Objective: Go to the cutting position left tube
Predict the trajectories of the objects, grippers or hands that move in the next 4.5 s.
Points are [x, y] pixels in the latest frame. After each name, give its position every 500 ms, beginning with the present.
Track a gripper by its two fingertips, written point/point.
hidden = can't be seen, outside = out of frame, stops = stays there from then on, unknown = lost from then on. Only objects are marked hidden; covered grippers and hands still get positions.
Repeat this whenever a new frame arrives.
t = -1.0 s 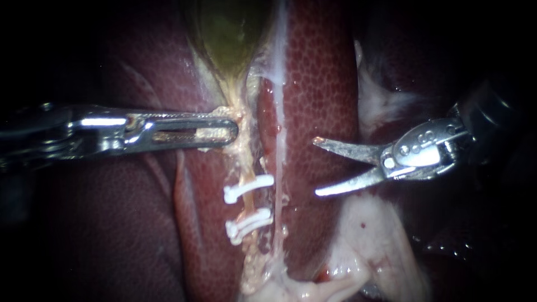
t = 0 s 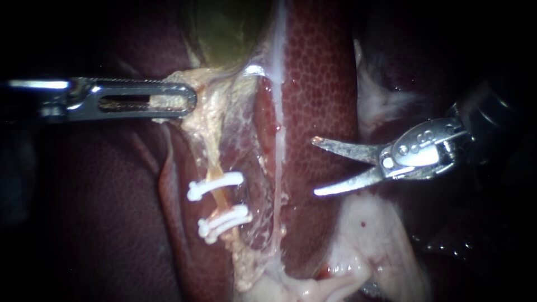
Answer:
right gripper: [312, 139]/[315, 193] [305, 143]/[306, 195] [265, 158]/[261, 205] [246, 172]/[240, 215] [231, 180]/[225, 222] [226, 186]/[221, 227] [221, 191]/[216, 231] [211, 195]/[209, 234] [194, 197]/[198, 233] [177, 198]/[186, 232]

